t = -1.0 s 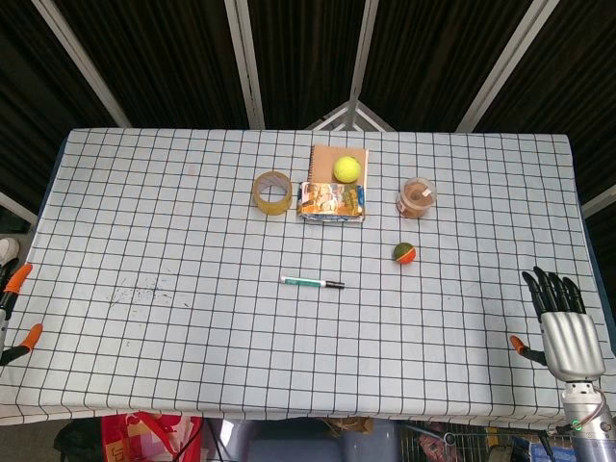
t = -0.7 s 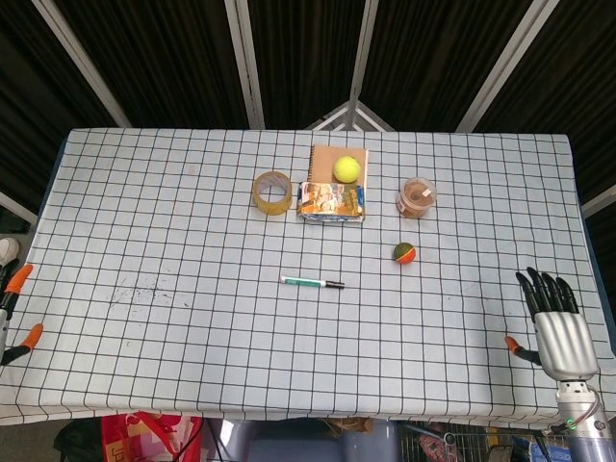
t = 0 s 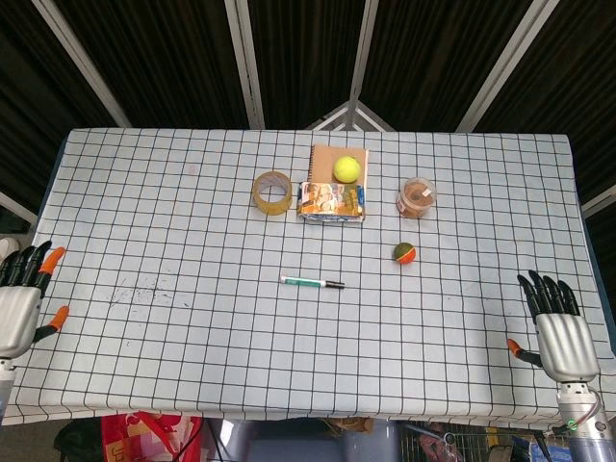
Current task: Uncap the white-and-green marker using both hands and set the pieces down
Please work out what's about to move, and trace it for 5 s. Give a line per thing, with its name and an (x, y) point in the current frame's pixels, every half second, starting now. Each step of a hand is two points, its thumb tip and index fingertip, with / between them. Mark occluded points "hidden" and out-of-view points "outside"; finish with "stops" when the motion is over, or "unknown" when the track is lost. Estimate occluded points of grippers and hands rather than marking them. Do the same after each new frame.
white-and-green marker: (306, 282) (306, 282) (306, 282) (306, 282) (306, 282) (306, 282) (305, 284) (303, 282) (313, 276) (337, 275) (352, 278)
black marker cap: (335, 285) (335, 285) (335, 285) (335, 285) (335, 285) (335, 285) (334, 287) (332, 285) (343, 279) (368, 280) (384, 282)
left robot hand: (66, 307)/(63, 248) (128, 256)/(126, 202) (244, 265)/(251, 221) (278, 287)/(286, 252) (290, 290)/(298, 261) (296, 288)/(300, 269) (298, 288)/(300, 275) (297, 286)/(299, 275) (309, 281)/(311, 270) (331, 279)/(335, 269) (346, 282)/(349, 271)
right robot hand: (509, 340)/(519, 275) (503, 340)/(510, 275) (503, 339)/(508, 275) (507, 338)/(512, 274) (516, 339)/(524, 278) (520, 341)/(528, 279) (521, 342)/(528, 280) (520, 342)/(526, 281) (516, 338)/(522, 279) (461, 323)/(461, 269) (396, 314)/(395, 269)

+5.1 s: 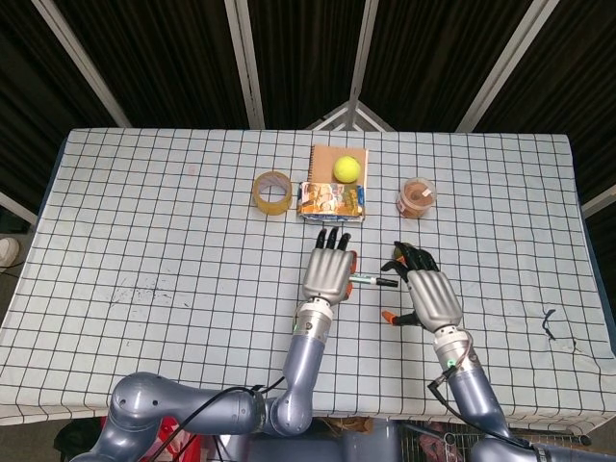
white-and-green marker: (355, 278) (361, 280) (359, 280) (357, 280) (358, 280) (357, 280) (355, 280) (337, 277) (315, 277) (302, 278) (303, 277)
black marker cap: (387, 282) (393, 285) (391, 284) (390, 284) (391, 284) (390, 285) (392, 285) (406, 289) (404, 288) (388, 283) (383, 282)
left robot hand: (349, 282)/(352, 271) (355, 284)/(358, 274) (353, 284)/(356, 274) (352, 284)/(355, 274) (352, 284)/(355, 274) (352, 284)/(354, 274) (350, 283)/(352, 273) (329, 281)/(332, 271) (308, 282)/(313, 265) (291, 283)/(300, 254) (251, 278)/(263, 229)
right robot hand: (383, 312)/(382, 269) (378, 296)/(381, 266) (385, 293)/(389, 272) (387, 290)/(392, 275) (389, 289)/(394, 276) (390, 289)/(395, 279) (392, 290)/(397, 281) (407, 294)/(412, 287) (408, 298)/(411, 280) (399, 300)/(401, 263) (412, 304)/(420, 245)

